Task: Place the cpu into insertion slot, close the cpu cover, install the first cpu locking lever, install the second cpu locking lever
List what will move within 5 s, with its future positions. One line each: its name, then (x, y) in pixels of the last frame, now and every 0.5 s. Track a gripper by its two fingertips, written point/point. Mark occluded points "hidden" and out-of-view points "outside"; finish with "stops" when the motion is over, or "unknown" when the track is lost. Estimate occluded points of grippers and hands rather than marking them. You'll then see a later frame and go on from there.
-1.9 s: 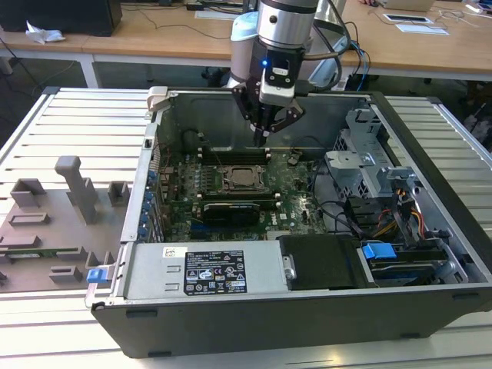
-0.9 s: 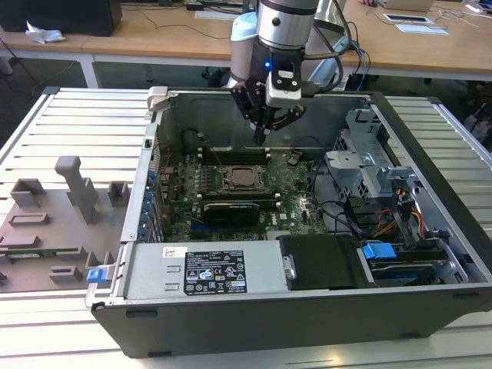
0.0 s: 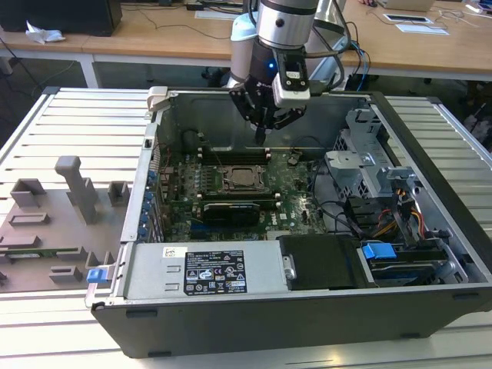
gripper: (259, 143)/(259, 143) (260, 144)/(259, 144) (260, 144)/(259, 144) (260, 144)/(260, 144) (260, 144)/(260, 144) (260, 142)/(260, 142) (259, 136)/(259, 136) (259, 137)/(259, 137) (259, 138)/(259, 138) (251, 139)/(251, 139) (241, 139)/(241, 139)

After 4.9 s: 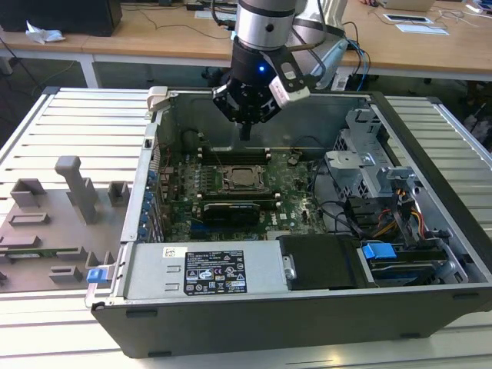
metal cpu locking lever: (215, 154) (215, 154) (215, 154) (215, 154) (215, 154) (215, 154) (219, 153) (226, 155) (237, 158) stops
gripper: (244, 139)/(243, 139) (231, 139)/(230, 139) (214, 140)/(214, 140) (207, 140)/(206, 140) (203, 142)/(203, 142) (203, 145)/(203, 145) (209, 145)/(209, 145) (219, 145)/(219, 145) (225, 145)/(224, 145) (226, 147)/(225, 147) (226, 150)/(225, 150)

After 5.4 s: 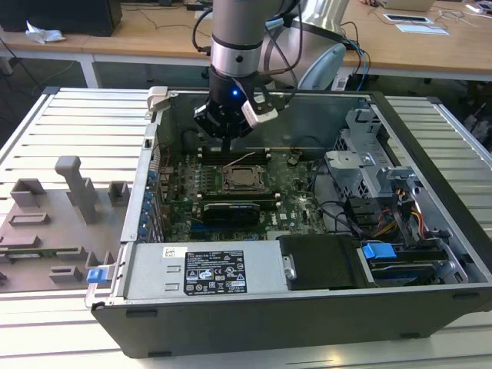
gripper: (226, 152)/(225, 152) (225, 155)/(225, 155) (225, 158)/(225, 158) (225, 161)/(225, 161) (225, 163)/(225, 163) (228, 163)/(227, 163) (232, 163)/(232, 163) (238, 163)/(237, 163) (243, 164)/(242, 164) (244, 164)/(244, 164) (247, 165)/(246, 165)

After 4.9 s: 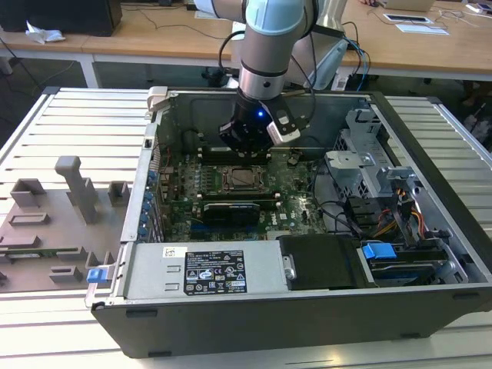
gripper: (246, 165)/(246, 165) (248, 165)/(248, 165) (248, 165)/(248, 165) (249, 165)/(248, 165) (249, 171)/(249, 171) (250, 173)/(249, 173) (250, 170)/(250, 170) (251, 162)/(250, 162) (252, 154)/(251, 154) stops

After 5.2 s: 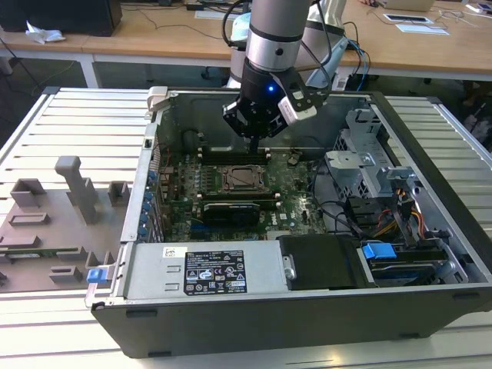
gripper: (252, 152)/(252, 152) (252, 152)/(252, 152) (252, 155)/(252, 155) (253, 160)/(252, 160) (253, 167)/(252, 167) (252, 173)/(251, 173) (248, 178)/(248, 178) (244, 182)/(243, 182) (235, 190)/(235, 190) (231, 191)/(231, 191) (227, 191)/(226, 191)

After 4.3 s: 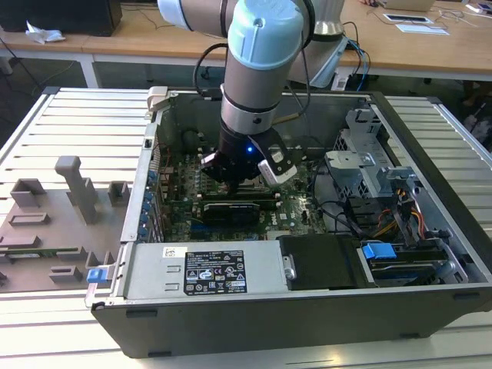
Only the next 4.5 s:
gripper: (233, 191)/(232, 191) (228, 191)/(228, 191) (224, 191)/(223, 191) (221, 190)/(221, 190) (221, 190)/(220, 191) (221, 191)/(220, 191) (221, 188)/(220, 188) (229, 185)/(229, 185) (239, 182)/(238, 182) (243, 181)/(243, 181)

